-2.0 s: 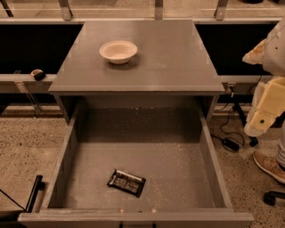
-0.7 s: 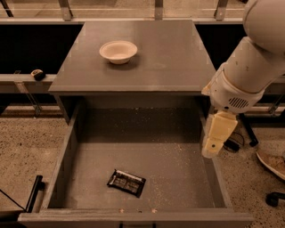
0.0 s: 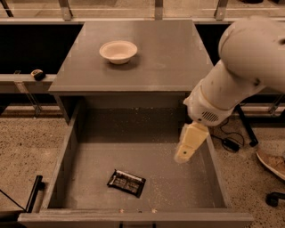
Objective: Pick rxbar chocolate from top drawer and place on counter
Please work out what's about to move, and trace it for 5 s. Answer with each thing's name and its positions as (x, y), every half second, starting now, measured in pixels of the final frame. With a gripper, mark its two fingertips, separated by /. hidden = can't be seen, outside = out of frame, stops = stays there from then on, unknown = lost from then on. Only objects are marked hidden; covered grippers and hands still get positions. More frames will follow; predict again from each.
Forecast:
black rxbar chocolate bar: (126, 183) (126, 183) (126, 183) (126, 183) (126, 183) (126, 183) (126, 183) (126, 183) (126, 182) (127, 176) (130, 163)
robot gripper with yellow fingers: (179, 160)/(184, 102) (160, 165)/(169, 106) (148, 175)/(162, 116) (139, 187)/(158, 129) (136, 185)/(155, 126) (131, 192)/(146, 135) (128, 199)/(140, 145) (126, 195)/(136, 152) (124, 191)/(131, 161) (125, 184)/(129, 164) (129, 170)/(132, 152)

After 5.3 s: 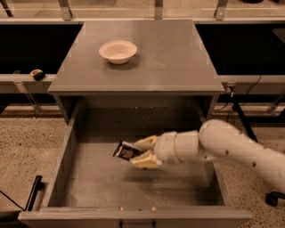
black rxbar chocolate bar: (132, 155) (145, 131) (164, 106) (175, 90) (185, 73) (185, 61) (185, 50) (183, 60) (182, 65) (183, 68) (183, 71)
robot gripper with yellow fingers: (131, 161)/(134, 144) (144, 138)/(147, 122) (163, 112)/(166, 98) (173, 94)/(177, 82) (184, 75)/(189, 66) (182, 62)/(188, 54) (180, 51)/(186, 45) (177, 61)/(183, 55) (179, 67)/(185, 61) (182, 72)/(189, 65) (186, 77)/(193, 69)

